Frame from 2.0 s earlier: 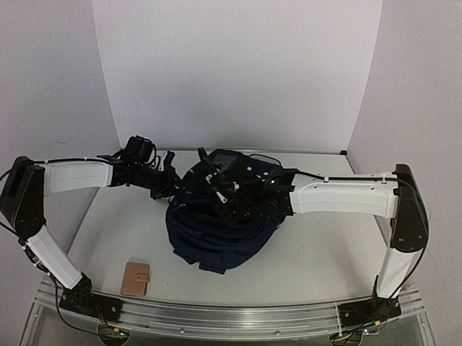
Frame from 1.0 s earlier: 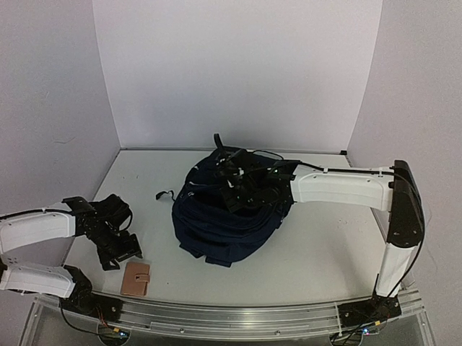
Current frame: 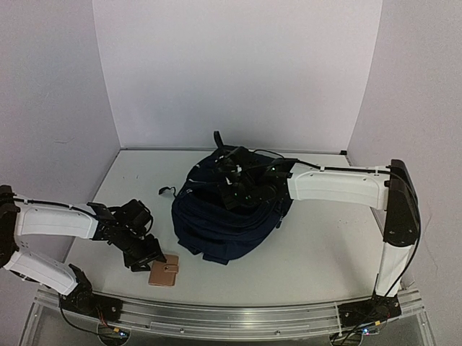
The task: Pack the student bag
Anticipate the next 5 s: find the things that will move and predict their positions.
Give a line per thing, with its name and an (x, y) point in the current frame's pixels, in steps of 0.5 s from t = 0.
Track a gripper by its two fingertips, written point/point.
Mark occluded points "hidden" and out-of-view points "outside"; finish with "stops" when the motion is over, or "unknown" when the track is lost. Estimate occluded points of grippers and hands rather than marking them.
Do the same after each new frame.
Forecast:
brown leather wallet: (164, 270) (173, 268) (180, 265) (187, 247) (194, 226) (213, 207) (212, 199) (218, 196) hidden hidden hidden
navy blue backpack: (230, 205) (230, 205) (230, 205) (231, 205) (232, 205) (234, 207) (234, 211) (235, 213) (237, 211) stops
left gripper: (166, 261)/(150, 270) (167, 263)/(160, 268) (171, 261)/(168, 264) (176, 241)/(174, 244) (182, 219)/(180, 222) (202, 201)/(200, 204) (200, 195)/(199, 198) (212, 190)/(210, 194) (201, 175)/(189, 195) (174, 172)/(158, 190) (204, 171)/(188, 179)
right gripper: (219, 189)/(222, 196) (219, 189)/(222, 196) (221, 188)/(225, 195) (222, 186)/(226, 194) (223, 184)/(227, 192) (225, 181)/(229, 189) (218, 185)/(221, 193) (212, 187)/(216, 195) (211, 191)/(215, 199) (223, 190)/(229, 212) (267, 181)/(271, 199)

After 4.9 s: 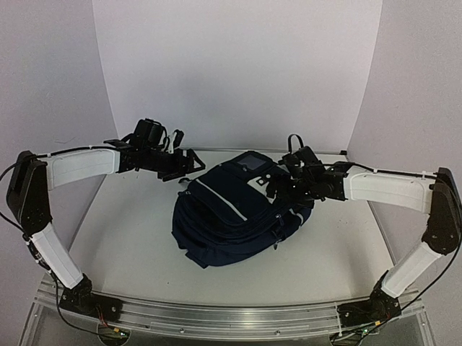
left gripper: (205, 167)/(186, 174) (200, 188)/(195, 196) (201, 204)/(194, 212) (201, 219)/(193, 228) (201, 226)/(193, 235) (200, 226)/(194, 235) (200, 227)/(195, 234) (201, 228)/(196, 235) (202, 231)/(197, 238) (200, 221)/(194, 233) (200, 206)/(192, 221)
right gripper: (269, 182)/(273, 201) (260, 174)/(264, 190) (252, 173)/(256, 190) (244, 173)/(248, 190) (241, 172)/(245, 190) (238, 177)/(244, 196) (223, 198)/(231, 216) (207, 219)/(215, 233) (202, 225)/(209, 236) (204, 228)/(209, 236) (208, 230)/(212, 236)

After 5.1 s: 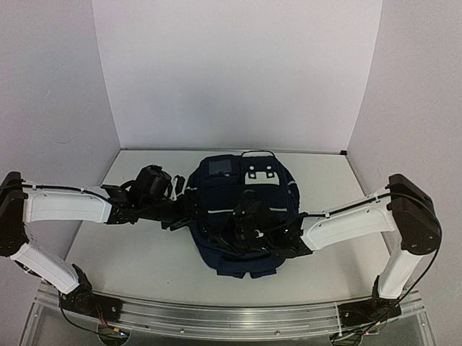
navy blue backpack: (243, 213) (243, 213) (237, 215) (223, 208) (215, 203) (216, 202) (218, 202) (219, 203) (221, 204) (225, 204) (227, 204)
left gripper: (201, 206)/(193, 221) (204, 210)/(201, 215) (196, 208)/(193, 212) (185, 200)/(182, 203) (193, 194)/(186, 200) (228, 190)/(211, 203) (241, 195)/(223, 209) (249, 203)/(232, 218) (252, 211)/(237, 225) (231, 219)/(224, 227) (221, 217)/(211, 227)
right gripper: (209, 230)/(212, 236) (212, 230)/(215, 236) (238, 234)/(241, 239) (246, 213)/(248, 218) (253, 202)/(255, 206) (261, 199)/(262, 204) (263, 200)/(265, 204) (265, 200)/(266, 205) (267, 200)/(269, 205) (275, 195)/(277, 200) (280, 189)/(283, 198)

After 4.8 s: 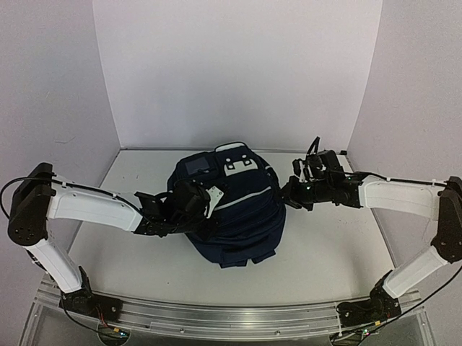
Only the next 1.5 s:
left gripper: (219, 223)/(216, 228) (223, 209)/(204, 227) (174, 192)/(167, 210) (126, 175)/(130, 193)
right gripper: (280, 192)/(282, 197) (280, 185)/(284, 200) (311, 178)/(311, 195) (341, 171)/(338, 191)

